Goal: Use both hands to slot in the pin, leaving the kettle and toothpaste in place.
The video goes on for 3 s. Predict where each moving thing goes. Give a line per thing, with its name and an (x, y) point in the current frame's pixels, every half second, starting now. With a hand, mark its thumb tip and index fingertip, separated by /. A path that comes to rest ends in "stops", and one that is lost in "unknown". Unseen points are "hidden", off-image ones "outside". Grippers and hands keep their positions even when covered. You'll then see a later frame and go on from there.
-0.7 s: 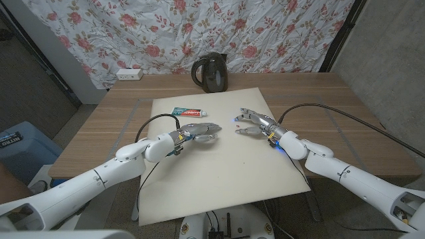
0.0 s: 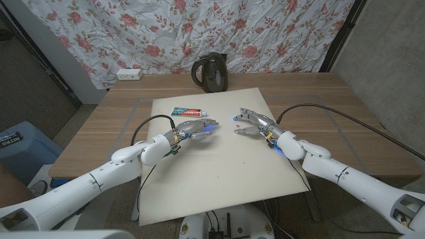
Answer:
left robot hand: (212, 133)/(218, 123) (210, 128)/(216, 118) (208, 120)/(212, 111) (203, 113)/(206, 105) (199, 106)/(200, 98) (195, 102)/(195, 94) (189, 98)/(187, 92)
right robot hand: (234, 131)/(234, 119) (233, 132)/(233, 119) (232, 128)/(233, 115) (232, 121)/(235, 107) (235, 113)/(240, 100) (240, 106)/(247, 94) (248, 98)/(256, 91)

